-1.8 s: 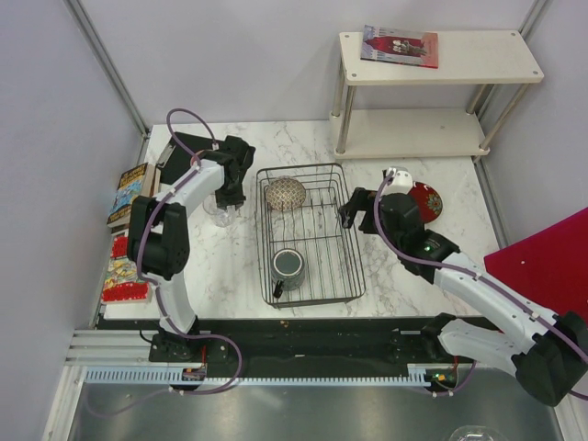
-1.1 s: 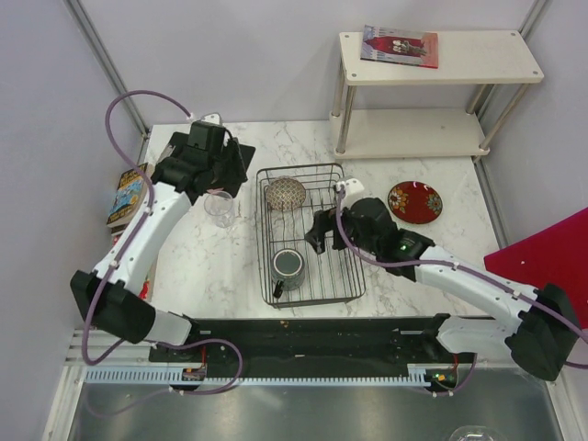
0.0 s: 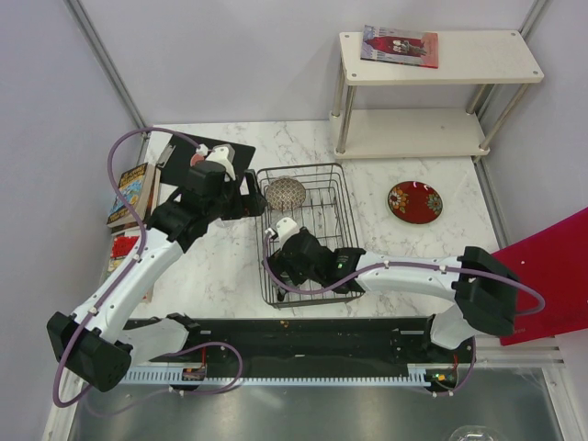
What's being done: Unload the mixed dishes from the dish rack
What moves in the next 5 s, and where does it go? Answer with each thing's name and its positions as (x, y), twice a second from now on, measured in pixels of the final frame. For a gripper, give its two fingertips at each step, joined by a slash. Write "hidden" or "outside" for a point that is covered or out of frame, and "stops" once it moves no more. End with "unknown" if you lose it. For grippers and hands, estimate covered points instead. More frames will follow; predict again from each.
dark grey mug: (288, 269) (288, 269) (293, 260) (319, 202) (312, 189) (303, 195) (300, 199) (299, 200) (261, 193) hidden (175, 198)
robot's left gripper: (235, 204)/(265, 201) (236, 203)/(266, 200) (237, 204)/(267, 201) (264, 201)/(284, 197) (279, 200)/(288, 198) (285, 192)/(290, 191) (291, 194)/(293, 192) (292, 192)/(292, 192) (261, 183)/(261, 183) (195, 163)/(195, 163) (182, 181)/(182, 181)
robot's right gripper: (274, 278)/(298, 257) (274, 277)/(297, 257) (286, 261)/(312, 242) (320, 202)/(339, 203) (323, 185)/(324, 188) (312, 197)/(311, 202) (309, 202)/(308, 206) (304, 205)/(313, 203) (333, 195)/(360, 197) (339, 202)/(368, 203) (342, 207)/(370, 208)

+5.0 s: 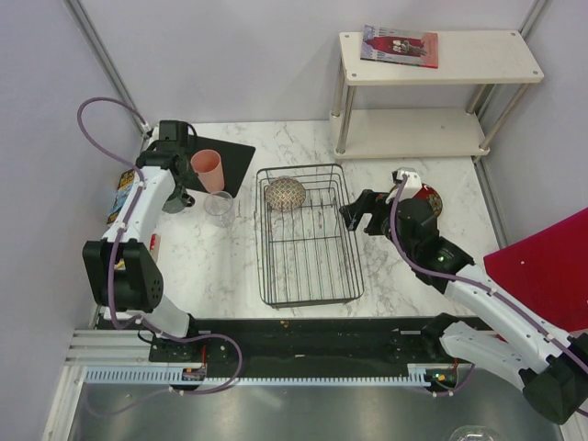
dark grey mug: (175, 198) (187, 214) (187, 214) hidden (184, 209) stops
brown patterned bowl: (285, 194) (285, 194) (285, 194) (285, 194) (284, 195) (282, 196) (282, 196) (286, 192) (284, 191) (287, 186) (304, 180)
robot's left gripper: (181, 182)/(182, 182) (196, 200)/(196, 200) (179, 201)/(203, 187) (213, 174)/(244, 163) (248, 177)/(279, 179) (266, 172)/(288, 182) (270, 173)/(284, 182) (273, 181)/(276, 183) (265, 185)/(265, 185) (266, 183)/(266, 183) (275, 159)/(275, 159)
robot's right gripper: (342, 208)/(370, 208) (341, 210)/(368, 210) (338, 211)/(365, 212) (333, 213)/(361, 213) (321, 211)/(349, 211) (324, 200)/(352, 198) (328, 201)/(357, 200) (331, 204)/(360, 203) (332, 207)/(362, 205) (335, 212)/(364, 211) (339, 210)/(369, 210)

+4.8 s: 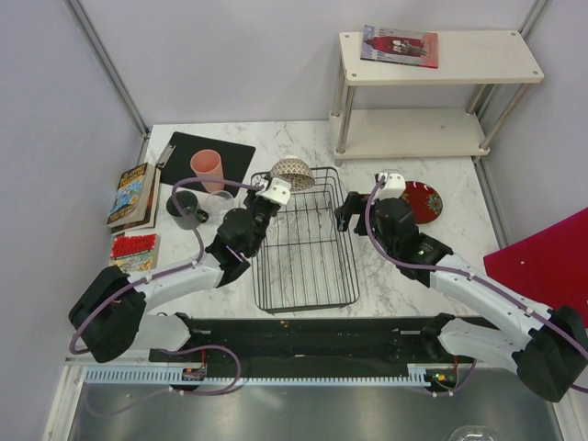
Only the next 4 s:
brown patterned bowl: (292, 174) (326, 191) (339, 207) (339, 212) (365, 208) (388, 217) (382, 233) (377, 235) (378, 236)
robot's left gripper: (271, 173)/(271, 173) (317, 159)/(317, 159) (320, 208)/(320, 208) (319, 206)/(319, 206) (282, 171)/(317, 175) (258, 182)/(293, 184) (259, 205)/(292, 207) stops
robot's right gripper: (336, 210)/(366, 210) (357, 191)/(384, 194) (350, 194)/(377, 196) (358, 207)/(358, 207) (376, 206)/(376, 206) (411, 230)/(411, 230) (398, 246)/(398, 246) (387, 233)/(402, 243) (373, 201)/(394, 209)

